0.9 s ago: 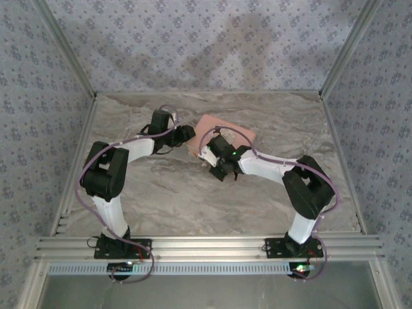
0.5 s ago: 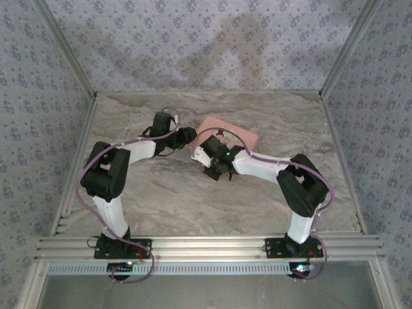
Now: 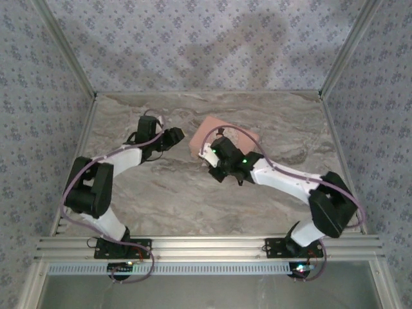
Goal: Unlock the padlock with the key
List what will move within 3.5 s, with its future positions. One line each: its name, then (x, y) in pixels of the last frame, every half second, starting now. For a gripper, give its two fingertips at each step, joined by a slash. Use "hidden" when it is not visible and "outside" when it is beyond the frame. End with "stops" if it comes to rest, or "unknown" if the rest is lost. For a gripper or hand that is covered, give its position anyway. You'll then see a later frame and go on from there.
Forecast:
robot's left gripper: (178, 140)/(184, 135) (164, 146)/(180, 138) (164, 158)/(181, 152) (163, 160)/(180, 154) (147, 146)/(167, 140) (111, 153)/(133, 148) (114, 154)/(136, 150) unknown
robot's right gripper: (212, 166)/(212, 165) (244, 161)/(244, 161) (273, 173)/(274, 173) (266, 171)/(273, 173) (274, 138)/(298, 145) (292, 146)/(314, 153) (281, 151)/(304, 155) unknown

